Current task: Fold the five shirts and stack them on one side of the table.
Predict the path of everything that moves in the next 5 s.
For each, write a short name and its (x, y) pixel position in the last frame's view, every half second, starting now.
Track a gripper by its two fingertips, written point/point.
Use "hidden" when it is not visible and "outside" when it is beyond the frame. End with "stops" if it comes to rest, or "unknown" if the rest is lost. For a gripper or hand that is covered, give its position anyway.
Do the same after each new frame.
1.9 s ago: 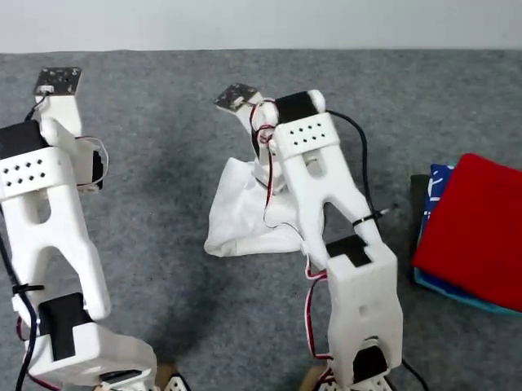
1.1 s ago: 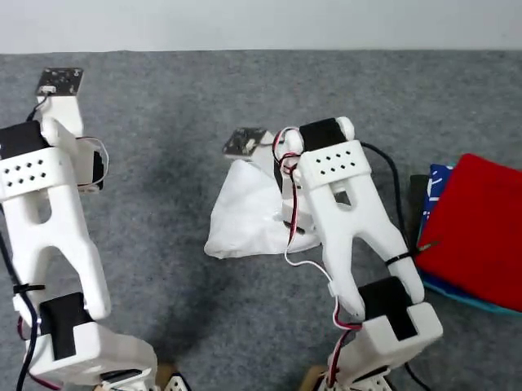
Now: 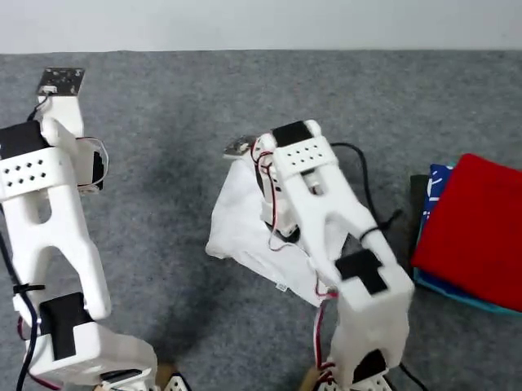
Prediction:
left gripper: (88, 189)/(80, 189) (88, 189)/(80, 189) (88, 189)/(80, 189) (69, 193)/(62, 194) (51, 196)/(43, 198) (43, 198)/(36, 200) (43, 198)/(36, 200) (118, 158)/(110, 156) (251, 192)/(245, 187) (275, 191)/(269, 185) (236, 184)/(230, 179)
right gripper: (297, 250)/(305, 245) (285, 225)/(293, 220) (300, 299)/(308, 293) (295, 293)/(302, 287) (289, 287)/(297, 282) (275, 275)/(283, 270) (254, 261)/(262, 255) (324, 184)/(334, 178) (430, 180)/(443, 178) (451, 240)/(463, 240) (448, 247)/(460, 247)

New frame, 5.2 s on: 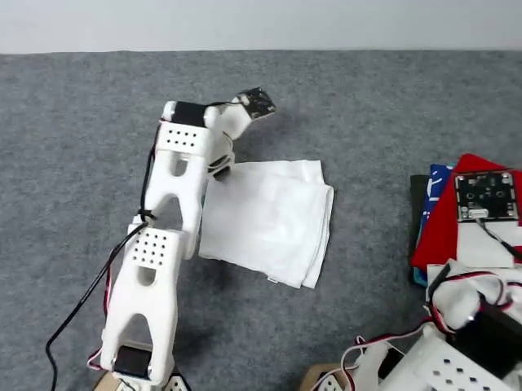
white folded shirt: (267, 221) (267, 221) (263, 219) (256, 211) stops
left gripper: (220, 181)/(214, 176) (220, 169)/(214, 165) (256, 200)/(250, 195) (227, 182)/(220, 178) (272, 184)/(267, 178) (253, 165)/(247, 160) (215, 139)/(208, 135) (177, 138)/(169, 135) (137, 144)/(129, 142) (98, 149)/(90, 148) (98, 150)/(90, 149)
right gripper: (447, 250)/(458, 250) (447, 250)/(458, 250) (447, 250)/(458, 250) (447, 250)/(458, 250) (447, 250)/(458, 250) (419, 253)/(432, 253) (383, 257)/(399, 257) (347, 239)/(368, 236) (311, 215)/(337, 209) (276, 191)/(307, 182) (276, 193)/(307, 184)

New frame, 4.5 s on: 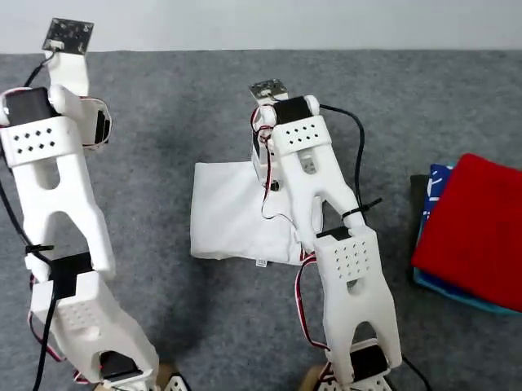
white folded shirt: (256, 211) (256, 211) (256, 211) (256, 211) (257, 211) (263, 211) (263, 211) (263, 211) (263, 211) (263, 211) (289, 192)
left gripper: (98, 149)/(90, 148) (98, 150)/(90, 149) (99, 150)/(90, 149) (99, 151)/(91, 150) (99, 153)/(91, 152) (99, 153)/(91, 152) (99, 153)/(91, 152) (67, 175)/(60, 175) (35, 197)/(28, 199) (8, 217)/(2, 220) (7, 221)/(1, 224)
right gripper: (276, 191)/(307, 182) (276, 193)/(307, 184) (276, 195)/(307, 185) (280, 197)/(305, 189) (287, 202)/(300, 199) (301, 196)/(312, 192) (303, 188)/(316, 182) (293, 200)/(317, 192) (283, 212)/(318, 203) (277, 221)/(316, 212) (314, 194)/(334, 186)

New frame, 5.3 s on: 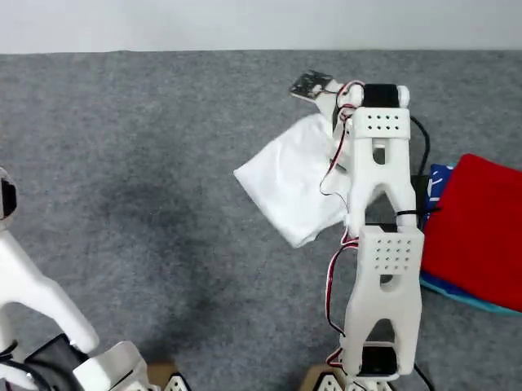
white folded shirt: (308, 178) (305, 166) (305, 166) (305, 166) (305, 166) (307, 164) (333, 155) (401, 157) (459, 184) (485, 217) (486, 225)
left gripper: (8, 222)/(2, 224) (11, 222)/(4, 225) (11, 222)/(4, 225) (11, 222)/(4, 225) (11, 222)/(4, 225) (11, 222)/(4, 225) (11, 222)/(4, 225) (11, 222)/(4, 225) (11, 222)/(4, 225) (14, 222)/(7, 225) (26, 220)/(18, 222)
right gripper: (341, 173)/(349, 167) (341, 148)/(356, 135) (339, 138)/(369, 138) (315, 144)/(347, 155) (303, 165)/(333, 181) (309, 168)/(322, 175) (338, 152)/(347, 155) (403, 149)/(413, 152) (472, 176)/(481, 179) (515, 220)/(519, 225) (515, 215)/(520, 219)

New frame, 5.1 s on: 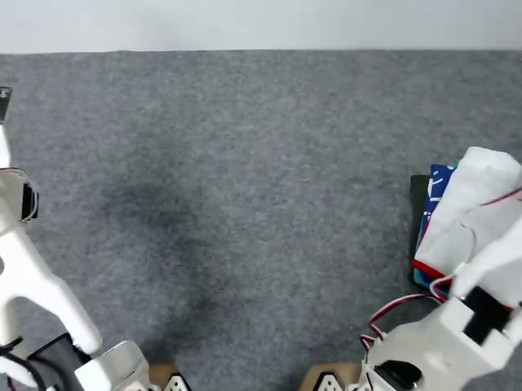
left gripper: (29, 220)/(20, 221) (29, 220)/(20, 221) (29, 220)/(20, 221) (29, 220)/(20, 221) (29, 220)/(20, 221) (29, 220)/(20, 221) (32, 223)/(24, 224) (40, 224)/(32, 223) (51, 220)/(42, 219) stops
right gripper: (514, 211)/(520, 216) (456, 188)/(475, 191) (479, 174)/(497, 179) (480, 181)/(496, 186) (466, 202)/(482, 208) (436, 225)/(453, 231) (445, 206)/(462, 211) (466, 192)/(484, 194) (478, 194)/(496, 195) outside outside

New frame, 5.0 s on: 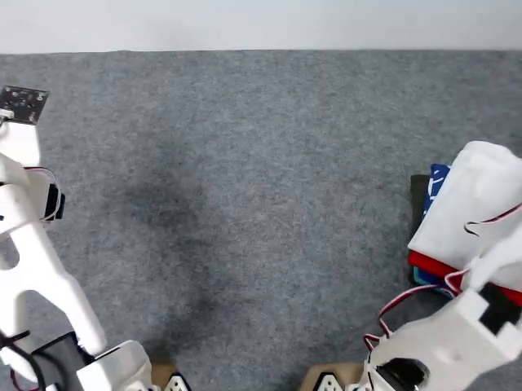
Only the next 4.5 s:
left gripper: (51, 220)/(42, 219) (51, 220)/(42, 219) (58, 208)/(49, 207) (75, 178)/(65, 178) (144, 222)/(135, 222) (148, 232)/(140, 231) (158, 250)/(150, 250) (159, 261)/(152, 260) stops
right gripper: outside outside outside (505, 204)/(516, 210) (410, 252)/(423, 257) (371, 247)/(381, 248) (359, 268)/(368, 268) (355, 283)/(364, 283) stops

